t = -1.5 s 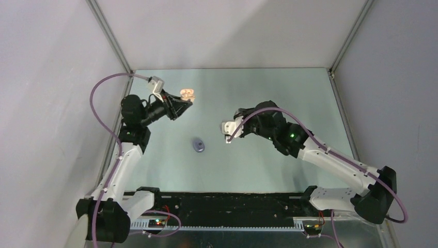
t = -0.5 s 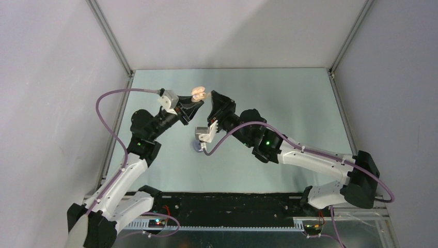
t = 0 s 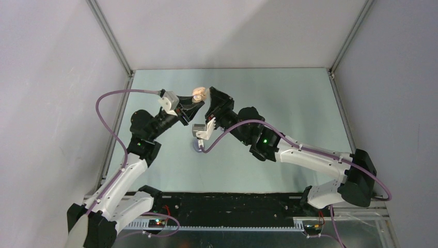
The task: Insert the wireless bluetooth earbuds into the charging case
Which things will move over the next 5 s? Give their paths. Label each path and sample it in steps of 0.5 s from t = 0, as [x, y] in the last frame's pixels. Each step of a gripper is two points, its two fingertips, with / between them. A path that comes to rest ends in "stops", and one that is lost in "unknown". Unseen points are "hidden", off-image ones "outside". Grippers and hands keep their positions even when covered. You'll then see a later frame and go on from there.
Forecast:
peach charging case: [199, 95] [199, 94] [199, 94] [200, 96] [203, 105] [206, 114] [207, 119] [207, 120] [207, 118] stops
peach earbud: [206, 92] [204, 93] [203, 94] [203, 97] [206, 107] [209, 116] [211, 122] [211, 123] [210, 120] stops
robot's left gripper: [201, 97]/[204, 101] [201, 97]/[204, 101] [201, 97]/[204, 101] [201, 99]/[204, 102] [202, 105]/[204, 109] [207, 117]/[208, 122] [207, 121]/[208, 126] [208, 122]/[208, 127] [207, 120]/[208, 125] stops
robot's right gripper: [210, 91]/[210, 89] [209, 91]/[208, 90] [207, 93]/[207, 92] [209, 102]/[202, 93] [235, 99]/[239, 71] [227, 128]/[224, 109] [219, 125]/[217, 109] [216, 125]/[215, 110] [214, 123]/[214, 108] [212, 122]/[214, 105] [213, 120]/[217, 105]

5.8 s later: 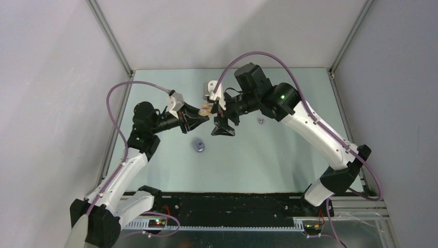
peach charging case: [205, 110] [206, 111] [206, 113] [206, 113] [206, 114] [207, 116] hidden [211, 108] [203, 117] [195, 122] hidden
robot's left gripper: [208, 113]/[209, 117] [207, 114]/[209, 118] [208, 115]/[209, 119] [208, 116]/[209, 121] [208, 117]/[209, 121] [208, 119]/[209, 123] [210, 112]/[211, 115] [210, 112]/[212, 113] [202, 124]/[205, 123] [191, 127]/[200, 124] [172, 118]/[183, 117]
robot's right gripper: [212, 133]/[211, 113] [216, 114]/[219, 105] [212, 113]/[214, 109] [209, 112]/[211, 109] [209, 114]/[211, 105] [209, 125]/[210, 104] [210, 132]/[211, 108] [243, 118]/[252, 101] [236, 116]/[245, 103] [228, 117]/[237, 105] [216, 130]/[220, 116]

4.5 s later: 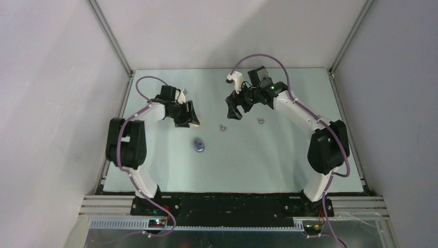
purple charging case: [198, 145] [198, 145] [198, 145] [198, 145] [198, 145] [198, 145] [198, 145] [198, 144] [198, 144] [198, 144] [204, 132]
robot's left gripper: [190, 125]/[199, 123] [172, 122]/[183, 121] [164, 138]/[173, 133] [164, 137]/[172, 132] [164, 137]/[172, 132] [165, 138]/[173, 133] [165, 137]/[173, 132] [165, 136]/[173, 131] [157, 138]/[164, 131] stops
robot's right gripper: [228, 117]/[237, 105] [215, 131]/[219, 117] [208, 140]/[207, 126] [205, 146]/[199, 133] [197, 152]/[190, 140] [203, 151]/[197, 140] [200, 150]/[201, 136] [197, 153]/[204, 142] [196, 147]/[206, 139] stops

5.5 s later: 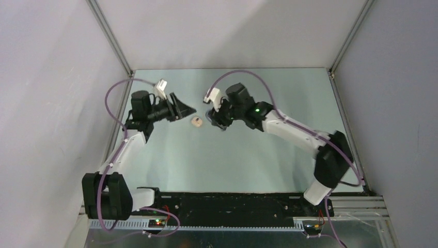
purple charging case: [213, 117] [198, 123] [182, 141] [170, 144] [164, 144] [164, 144] [166, 141] [181, 135] [206, 145] [221, 160] [220, 160]
robot's left gripper: [190, 112]/[195, 110] [207, 96]/[211, 98] [201, 100]/[207, 101] [173, 131]/[182, 129] [165, 143]/[175, 140] [153, 144]/[165, 138] [161, 145]/[172, 139] [176, 134]/[187, 132] [204, 143]/[213, 147] [221, 157]/[223, 166] [214, 128]/[219, 143]
robot's right gripper: [212, 124]/[216, 115] [211, 108]/[215, 98] [215, 106]/[217, 102] [225, 119]/[227, 113] [228, 121]/[231, 114] [230, 121]/[233, 114] [232, 122]/[235, 114] [236, 120]/[239, 112] [255, 106]/[260, 101] [268, 101]/[274, 98] [260, 121]/[264, 113]

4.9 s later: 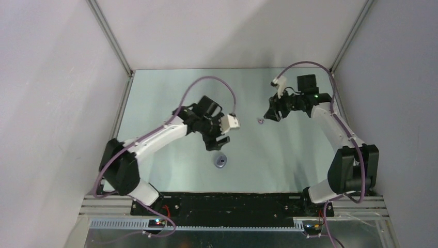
purple charging case: [220, 160] [220, 160] [220, 160] [220, 160] [221, 162] [225, 148] [230, 99] [224, 99] [222, 96] stops
robot's left gripper: [217, 134]/[220, 149] [177, 111]/[195, 120] [173, 120]/[192, 127] [166, 121]/[186, 125] [163, 125]/[183, 129] [172, 119]/[189, 121] [212, 95]/[219, 102] [220, 96]/[224, 101] [222, 94]/[224, 98] stops
robot's right gripper: [264, 117]/[269, 110] [239, 148]/[229, 134] [230, 160]/[216, 148] [229, 161]/[217, 152] [227, 165]/[219, 159] [230, 152]/[226, 143] [231, 102]/[235, 91] [224, 104]/[228, 93] [221, 101]/[226, 89] [221, 98]/[227, 87] [224, 104]/[232, 86]

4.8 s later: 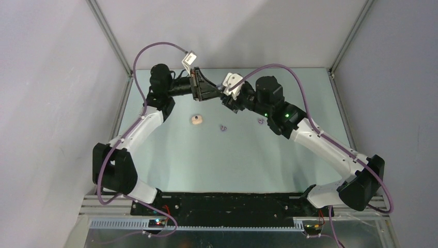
purple charging case: [222, 92] [220, 96] [217, 102] [215, 105] [215, 106] [217, 104] [218, 102] [218, 99] [217, 99] [208, 95] [203, 91]
robot's left gripper: [223, 91]/[224, 93] [220, 95]/[221, 99] [214, 103]/[215, 108] [215, 105]/[215, 110] [214, 102]/[216, 111] [217, 105]/[217, 109] [217, 103]/[218, 108] [217, 102]/[217, 106] [216, 102]/[217, 105] [206, 97]/[208, 99] [201, 95]/[203, 97]
robot's right gripper: [222, 98]/[229, 85] [229, 103]/[233, 88] [218, 110]/[220, 99] [215, 107]/[215, 104] [216, 106]/[216, 104] [217, 105]/[218, 101] [220, 97]/[222, 92] [224, 93]/[227, 85] [251, 99]/[255, 92] [259, 127]/[260, 124] [262, 126]/[261, 122]

